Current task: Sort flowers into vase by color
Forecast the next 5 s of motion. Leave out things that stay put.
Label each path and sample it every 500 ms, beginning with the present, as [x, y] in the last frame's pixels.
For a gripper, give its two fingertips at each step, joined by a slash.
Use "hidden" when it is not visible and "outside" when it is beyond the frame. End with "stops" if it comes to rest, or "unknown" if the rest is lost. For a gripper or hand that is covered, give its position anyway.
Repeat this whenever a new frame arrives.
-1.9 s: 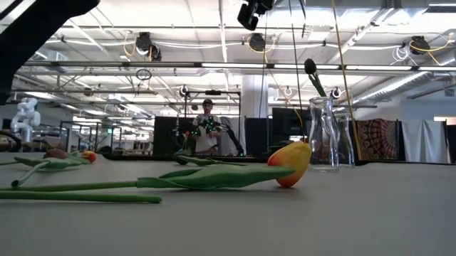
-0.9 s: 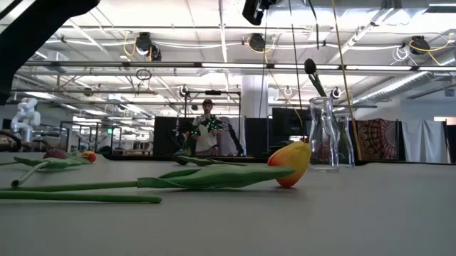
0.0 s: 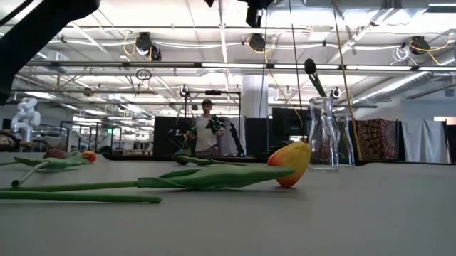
dark purple tulip: [337, 7] [378, 10] [381, 15] [365, 26] [353, 39] [344, 53] [338, 61] [335, 65] [334, 81] [334, 105] [335, 110]
robot's right gripper: outside outside [360, 3]/[360, 3] [357, 30]/[357, 30] [342, 35]/[342, 35] [335, 47]/[335, 47] [331, 56]/[331, 56] [327, 60]/[328, 60] [326, 59]/[328, 60] [330, 54]/[338, 57] [352, 33]/[361, 37]

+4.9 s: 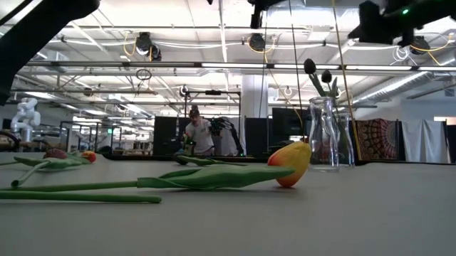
robot's left gripper: outside [242, 43]/[250, 35] [203, 29]/[214, 25] [175, 51]/[191, 49] [193, 113]/[209, 111] [215, 127]/[226, 124] [214, 132]/[222, 128] [213, 153]/[222, 150] [209, 158]/[218, 155] [207, 158]/[217, 155] [206, 165]/[215, 163]
robot's right gripper: [348, 37]/[357, 41] [356, 29]/[364, 34] [355, 37]/[362, 41] [357, 50]/[364, 54] [359, 54]/[365, 58] [360, 58]/[366, 61] stops

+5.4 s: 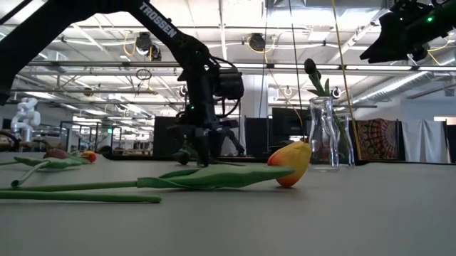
dark purple tulip: [203, 161] [202, 161] [201, 161] [206, 157] [220, 147] [232, 129] [245, 80] [261, 37] [280, 17] [304, 15] [317, 18]
robot's left gripper: [206, 166]/[214, 163] [198, 166]/[207, 165] [198, 166]/[207, 165] [203, 166]/[204, 166] [215, 161]/[216, 160] [229, 127]/[229, 127] [243, 79]/[244, 79] [254, 30]/[255, 29] outside outside outside
robot's right gripper: [360, 58]/[367, 62] [360, 58]/[367, 62] [360, 58]/[367, 62] [360, 58]/[367, 62] [360, 58]/[367, 62] [360, 59]/[367, 63] [360, 59]/[367, 63] [360, 59]/[367, 63] [360, 58]/[367, 64] [353, 38]/[356, 48] outside/[348, 9]

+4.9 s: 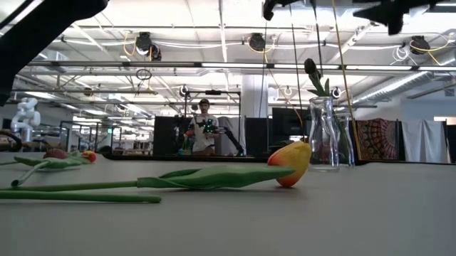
dark purple tulip: [316, 18] [320, 18] [328, 18] [330, 18] [328, 18] [330, 18] [342, 18] [352, 18] [360, 18] [388, 16] [392, 18]
robot's left gripper: outside outside outside outside outside outside outside outside [303, 5]/outside [256, 11]/[265, 7] [209, 16]/[216, 15]
robot's right gripper: [351, 3]/[351, 16] outside/[332, 1] outside outside outside outside outside outside [340, 4]/[340, 4] outside [393, 2]/[393, 2]

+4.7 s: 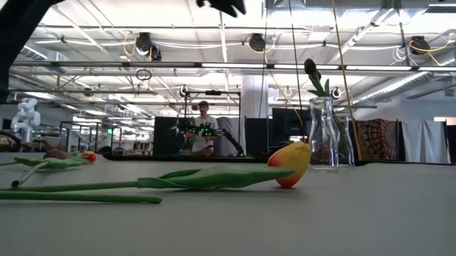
dark purple tulip: [400, 16] [387, 20] [371, 26] [355, 33] [344, 42] [337, 51] [332, 59] [331, 75] [332, 98] [333, 104] [333, 105]
robot's left gripper: [236, 15]/[244, 12] [193, 13]/[200, 12] [159, 9]/[166, 9] [149, 30]/[157, 29] [169, 43]/[178, 40] [179, 34]/[188, 28] [180, 33]/[189, 27] [181, 31]/[190, 25] [182, 29]/[191, 23] [184, 28]/[192, 22] [178, 31]/[186, 22]
robot's right gripper: outside [377, 11]/[377, 11] [355, 25]/[355, 25] [346, 34]/[346, 34] [335, 37]/[335, 37] [328, 49]/[328, 49] [323, 55]/[323, 55] [322, 57]/[324, 58] [327, 56]/[333, 57] [342, 44]/[351, 47] [353, 22]/[358, 27]

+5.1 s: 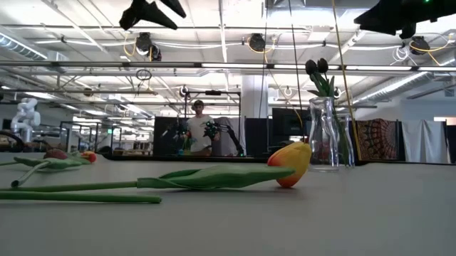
yellow and red tulip: [192, 177] [192, 177] [192, 177] [192, 177] [192, 177] [192, 177] [191, 178] [186, 177] [185, 162] [199, 113] [210, 74]
green flower stem: [80, 197] [80, 197] [80, 197] [80, 197] [80, 197] [80, 197] [80, 197] [79, 197] [80, 197] [86, 193] [91, 191]
robot's left gripper: [178, 29]/[186, 18] [160, 41]/[165, 24] [158, 66]/[161, 44] [159, 124]/[162, 111] [181, 152]/[188, 142] [161, 179]/[167, 171] [163, 191]/[172, 188] [167, 191]/[168, 191] [191, 157]/[191, 157] [242, 94]/[242, 94] [223, 50]/[223, 50]
robot's right gripper: [353, 23]/[358, 28] [352, 28]/[357, 33] [352, 29]/[357, 34] [352, 29]/[357, 35] [352, 29]/[357, 35] [352, 29]/[357, 35] [352, 31]/[357, 37] [352, 31]/[357, 37] [352, 31]/[357, 37] [352, 31]/[357, 37] [351, 27]/[354, 34]

